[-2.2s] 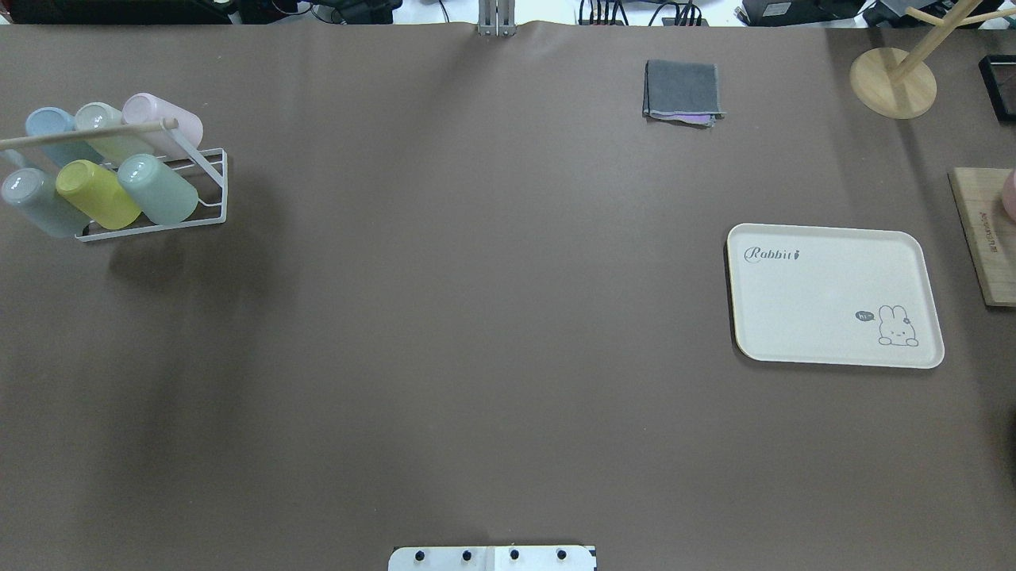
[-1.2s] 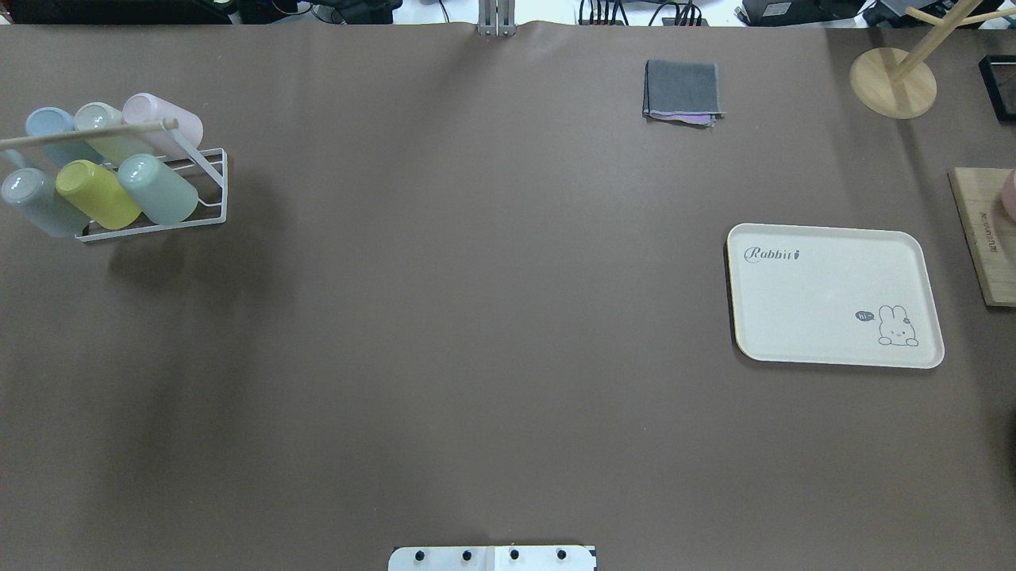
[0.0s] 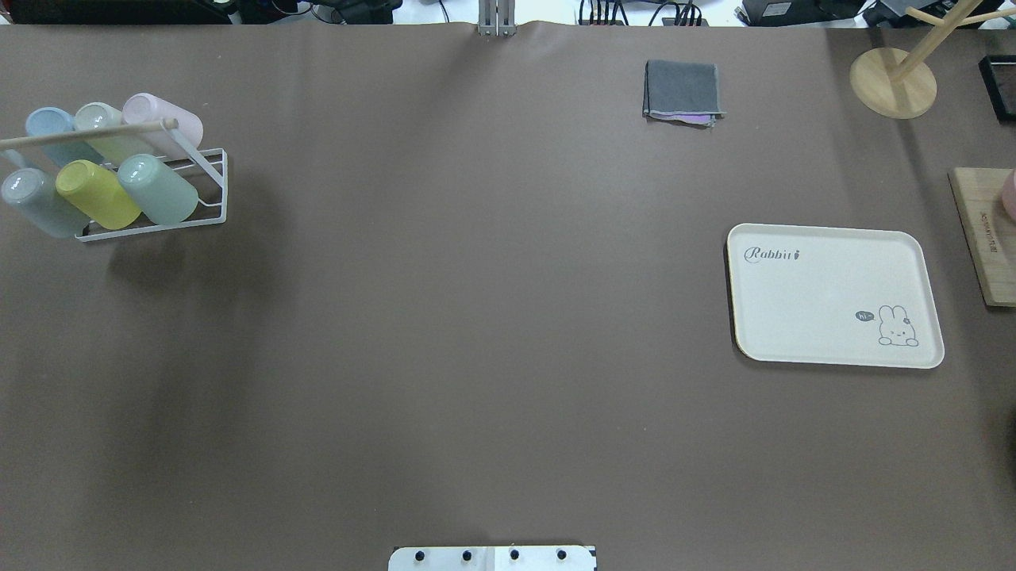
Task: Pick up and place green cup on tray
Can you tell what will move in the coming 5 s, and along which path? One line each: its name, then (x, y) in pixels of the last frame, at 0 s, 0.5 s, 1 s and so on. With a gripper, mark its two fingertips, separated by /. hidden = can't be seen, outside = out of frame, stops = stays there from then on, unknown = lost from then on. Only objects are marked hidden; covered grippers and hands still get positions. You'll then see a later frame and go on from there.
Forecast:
robot's left gripper: outside outside outside outside outside/(8, 184) (65, 136)/(61, 213) (97, 160)/(55, 213) (131, 176)/(75, 208) (169, 183)/(106, 205) (177, 188)/(112, 207) (189, 193)/(127, 211)
robot's right gripper: outside outside outside (970, 163)/outside (941, 188)/(988, 203) (925, 247)/(965, 253) (912, 268)/(937, 270) (913, 274)/(931, 275) (913, 278)/(929, 279) (915, 280)/(924, 281) (916, 279)/(918, 279)

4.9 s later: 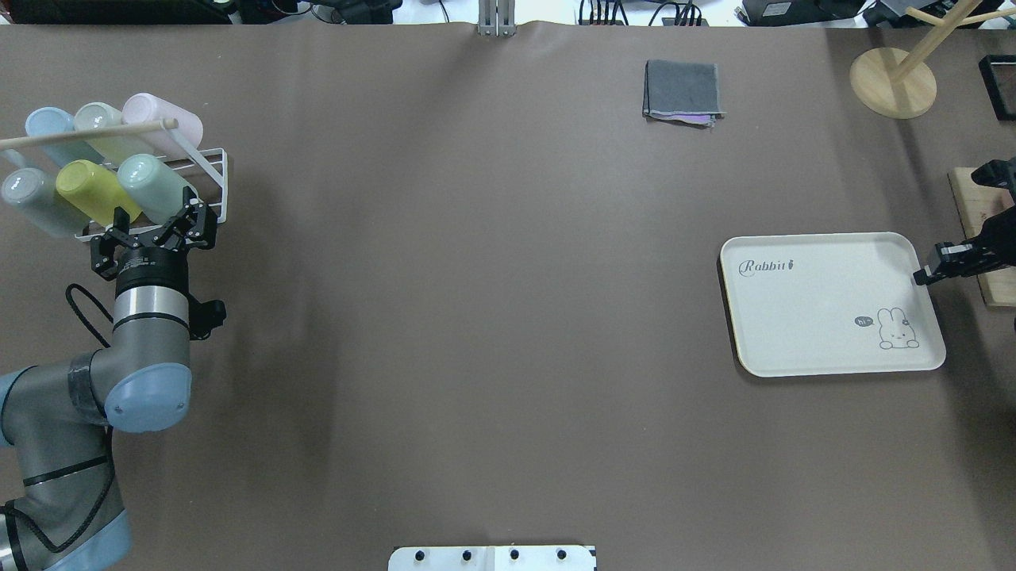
white rabbit tray: (832, 305) (789, 278) (747, 251) (647, 224) (545, 225) (488, 246) (489, 271) (491, 295) (493, 312) stops
green cup: (157, 189) (157, 189) (157, 189) (157, 188) (155, 187) (154, 184) (152, 179) (150, 173) (148, 168) (127, 164) (105, 157)
robot's left gripper: (188, 192)/(126, 211) (190, 193)/(128, 211) (186, 193)/(124, 211) (189, 189)/(127, 207) (188, 184)/(127, 202) (192, 181)/(131, 200) (183, 180)/(138, 193) (183, 173)/(140, 184) (183, 165)/(139, 176) (157, 160)/(112, 172) (145, 153)/(100, 165)
robot's right gripper: (917, 280)/(919, 280) (896, 263)/(898, 263) (842, 228)/(844, 228) (743, 210)/(745, 211) (639, 206)/(641, 207) (582, 243)/(585, 244) (585, 276)/(588, 276) (591, 287)/(594, 287) stops

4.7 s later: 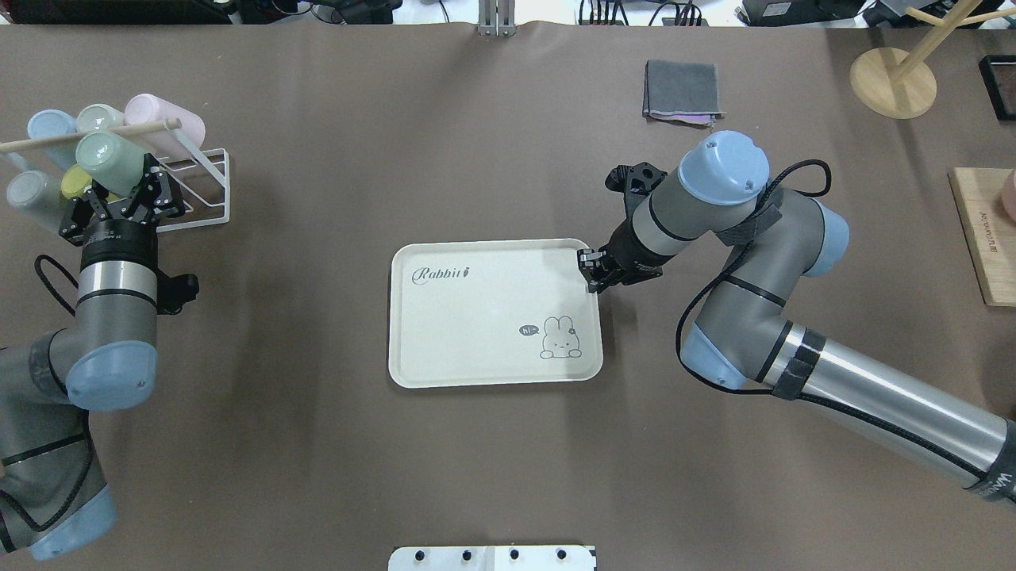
green cup: (114, 163) (100, 153) (147, 141) (201, 128) (300, 170) (401, 221) (456, 240) (477, 258) (498, 275) (504, 283) (505, 288)
robot's left gripper: (150, 159)/(105, 171) (141, 148)/(95, 161) (132, 117)/(90, 134) (212, 91)/(203, 125) (303, 139)/(327, 183) (409, 202)/(437, 242) (446, 221)/(471, 258) (476, 236)/(499, 271) (495, 259)/(515, 295) (499, 271)/(518, 306) (501, 274)/(520, 308)
robot's right gripper: (592, 288)/(594, 288) (586, 285)/(603, 286) (617, 233)/(665, 242) (697, 173)/(749, 185) (741, 163)/(793, 172) (841, 155)/(894, 164) (966, 144)/outside outside outside stops

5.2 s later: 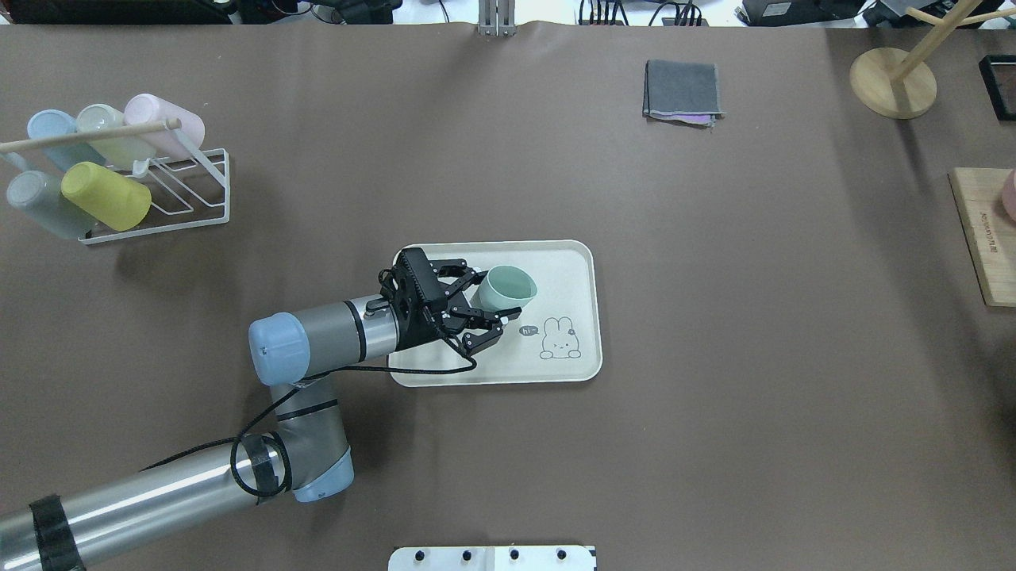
green cup: (505, 290) (506, 292) (506, 293) (502, 294) (498, 295) (493, 296) (478, 309) stops
robot's left gripper: (501, 277)/(520, 311) (504, 278)/(522, 313) (502, 279)/(520, 314) (499, 278)/(518, 317) (493, 276)/(514, 320) (488, 277)/(510, 321) (483, 274)/(507, 326) (492, 262)/(517, 316) (499, 204)/(530, 260) (457, 139)/(496, 188) (392, 70)/(443, 118)

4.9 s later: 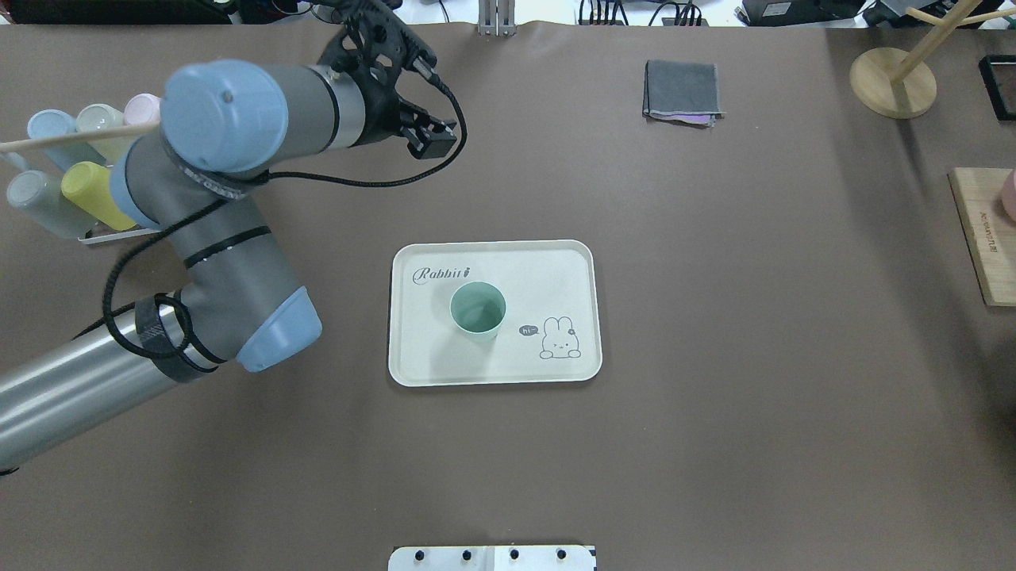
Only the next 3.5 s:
robot's left gripper: (401, 80)/(450, 128) (247, 12)/(308, 55) outside/(81, 15) outside outside outside outside outside

